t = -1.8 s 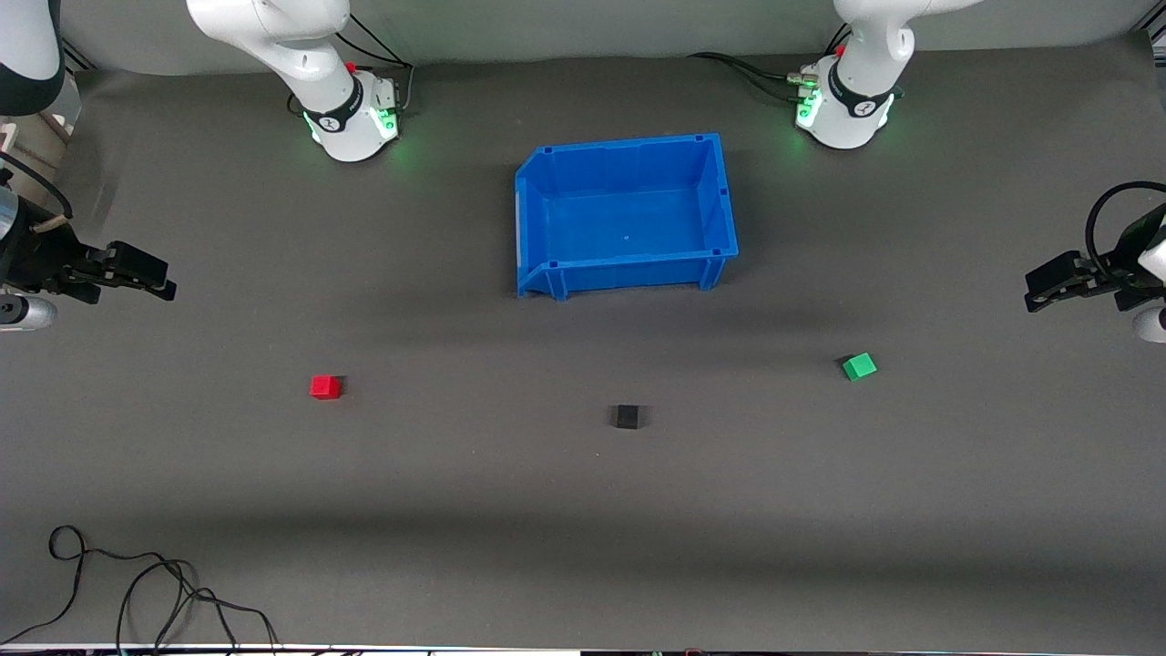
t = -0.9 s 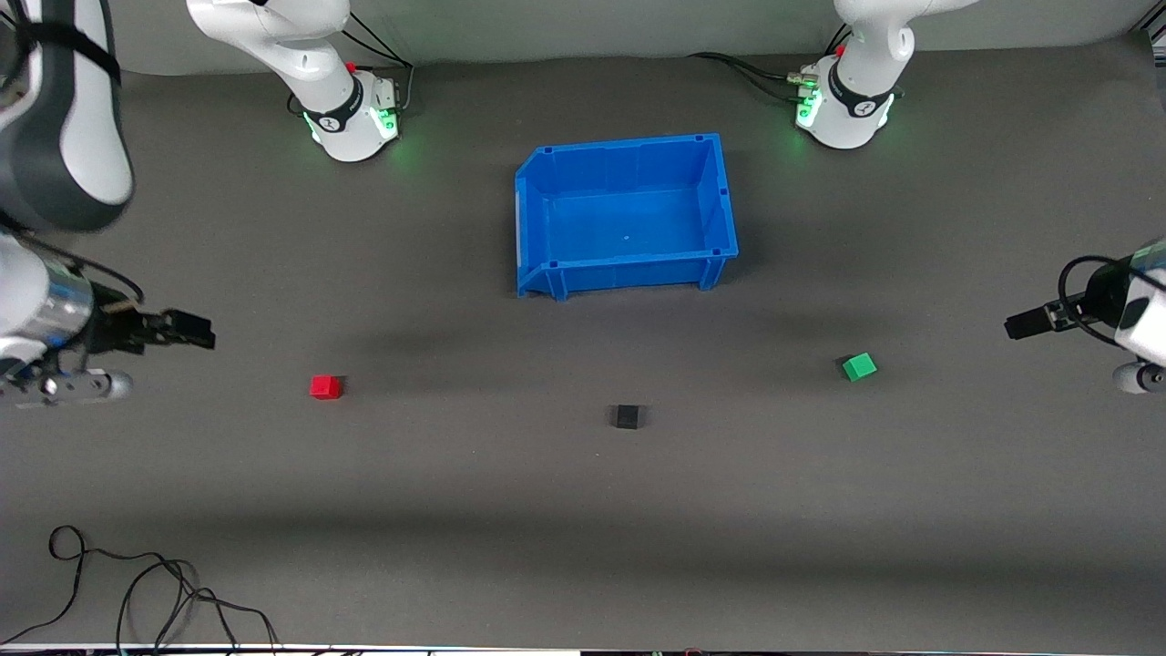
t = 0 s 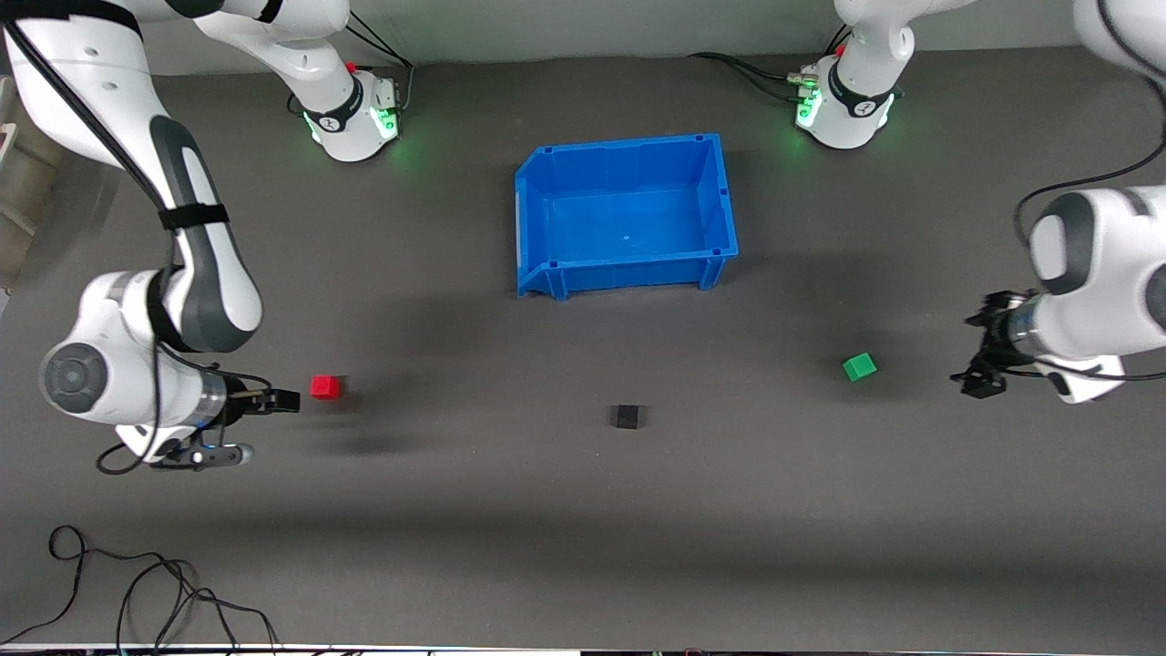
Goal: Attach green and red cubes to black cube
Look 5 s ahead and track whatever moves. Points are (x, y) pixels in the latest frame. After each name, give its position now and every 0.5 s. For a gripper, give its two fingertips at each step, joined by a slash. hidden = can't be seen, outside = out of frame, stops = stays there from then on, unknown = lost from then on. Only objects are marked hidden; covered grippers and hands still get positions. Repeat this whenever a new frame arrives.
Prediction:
red cube: (326, 386) (326, 386) (326, 386) (326, 386) (326, 386) (326, 386) (326, 386) (326, 386) (326, 386) (330, 383) (374, 387)
green cube: (858, 366) (858, 366) (858, 366) (858, 366) (858, 366) (858, 366) (859, 366) (861, 367) (863, 401) (760, 406) (711, 414)
robot's left gripper: (957, 377)/(972, 325) (901, 398)/(891, 350) (873, 406)/(855, 363) (874, 405)/(856, 362) (876, 399)/(858, 356) (867, 385)/(851, 343) (867, 384)/(853, 343) (868, 375)/(861, 355) (874, 409)/(864, 388) (769, 418)/(765, 397) (712, 421)/(713, 400)
robot's right gripper: (243, 411)/(295, 407) (278, 413)/(325, 409) (298, 410)/(344, 405) (302, 408)/(348, 403) (305, 404)/(350, 400) (307, 402)/(352, 397) (310, 400)/(354, 396) (317, 400)/(348, 397) (322, 400)/(341, 398) (322, 393)/(339, 398) (361, 390)/(370, 407)

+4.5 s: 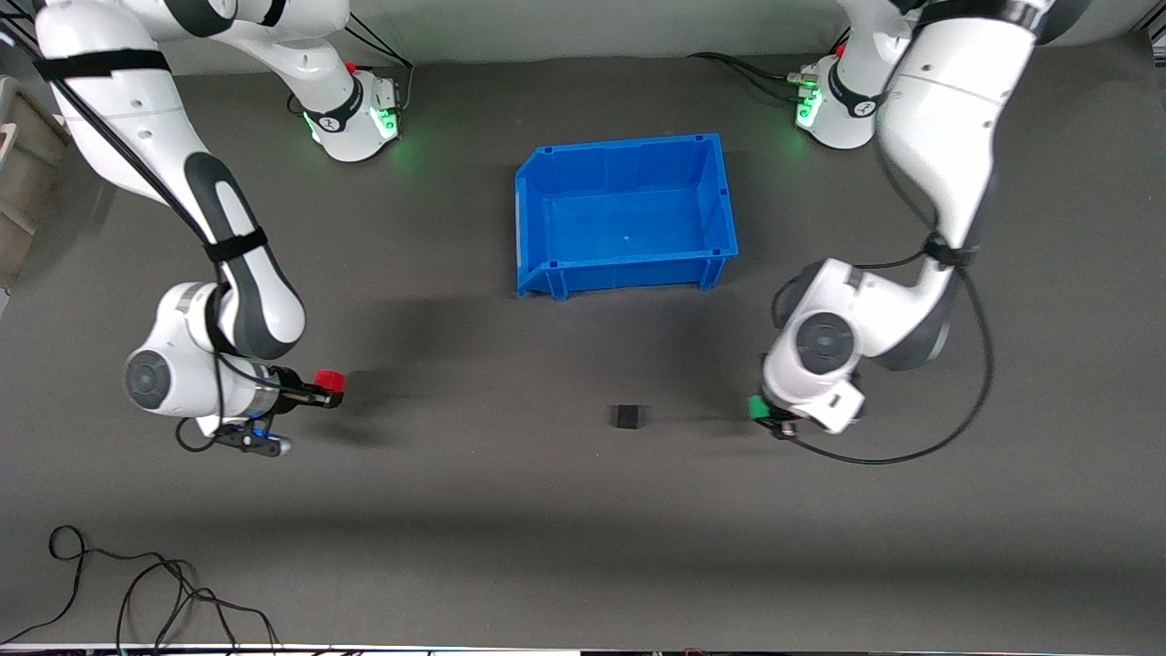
red cube: (330, 383) (374, 387) (453, 388) (519, 402) (554, 412) (571, 420) (590, 417) (603, 413) stops
green cube: (760, 406) (711, 414) (684, 419) (664, 420) (654, 418) stops
robot's left gripper: (769, 418)/(765, 397) (712, 421)/(713, 399) (697, 436)/(696, 415) (675, 433)/(675, 413) (662, 430)/(661, 410) (659, 433)/(658, 412) (657, 433)/(656, 413) (656, 434)/(655, 413) (655, 435)/(654, 410) (677, 456)/(676, 407) (787, 455)/(803, 402)
robot's right gripper: (322, 393)/(339, 398) (361, 390)/(370, 407) (440, 376)/(443, 397) (513, 395)/(513, 416) (551, 404)/(549, 425) (566, 412)/(563, 432) (579, 412)/(576, 432) (598, 403)/(594, 423) (599, 405)/(595, 425) (600, 407)/(596, 427) (603, 397)/(595, 445)

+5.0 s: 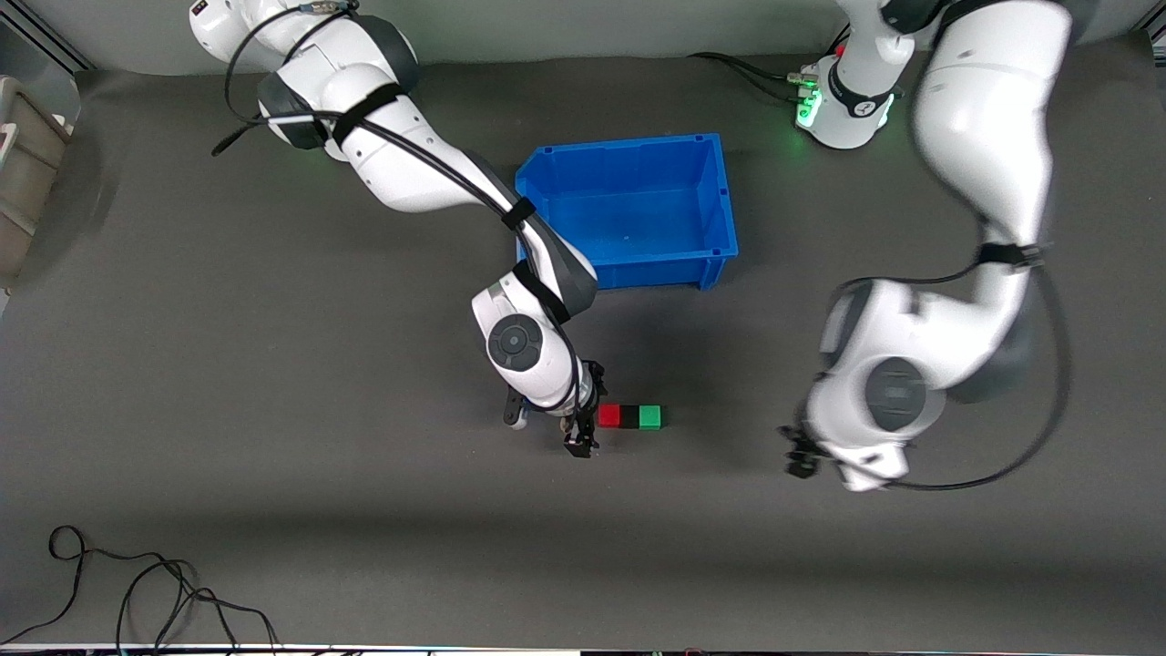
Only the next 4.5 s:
robot's left gripper: (797, 455)/(816, 402) (911, 394)/(966, 367) (975, 318)/(1040, 298) (981, 277)/(1051, 263) (982, 270)/(1053, 259) (970, 267)/(1042, 258) (973, 273)/(1046, 265) (982, 287)/(1057, 280) (974, 281)/(1048, 274) (972, 279)/(1044, 271)
robot's right gripper: (602, 395)/(594, 444) (521, 342)/(534, 400) (329, 260)/(385, 299) (194, 266)/(264, 276) (195, 306)/(259, 312) (187, 301)/(251, 308) (165, 301)/(226, 309) (132, 273)/(195, 277) (113, 264)/(177, 267) (122, 262)/(189, 263)

